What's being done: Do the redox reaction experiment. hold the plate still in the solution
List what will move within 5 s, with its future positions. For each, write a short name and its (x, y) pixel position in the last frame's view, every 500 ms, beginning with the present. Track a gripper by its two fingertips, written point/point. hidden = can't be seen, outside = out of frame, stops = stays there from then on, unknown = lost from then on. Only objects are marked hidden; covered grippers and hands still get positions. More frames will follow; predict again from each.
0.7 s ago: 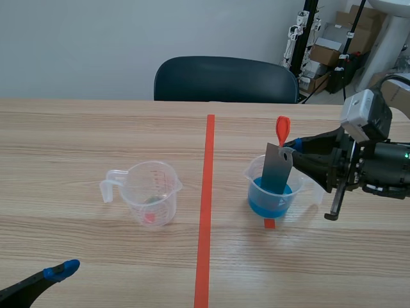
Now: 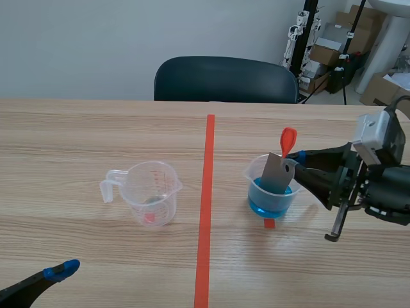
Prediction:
metal plate with orange handle: (277, 169) (278, 167) (280, 166) (281, 165) (283, 162) stops
robot's right gripper: (290, 158)/(291, 157) (290, 161)/(291, 161) (290, 161)/(291, 161) (294, 153)/(295, 152) (299, 150)/(300, 149) (303, 147)/(304, 146) stops

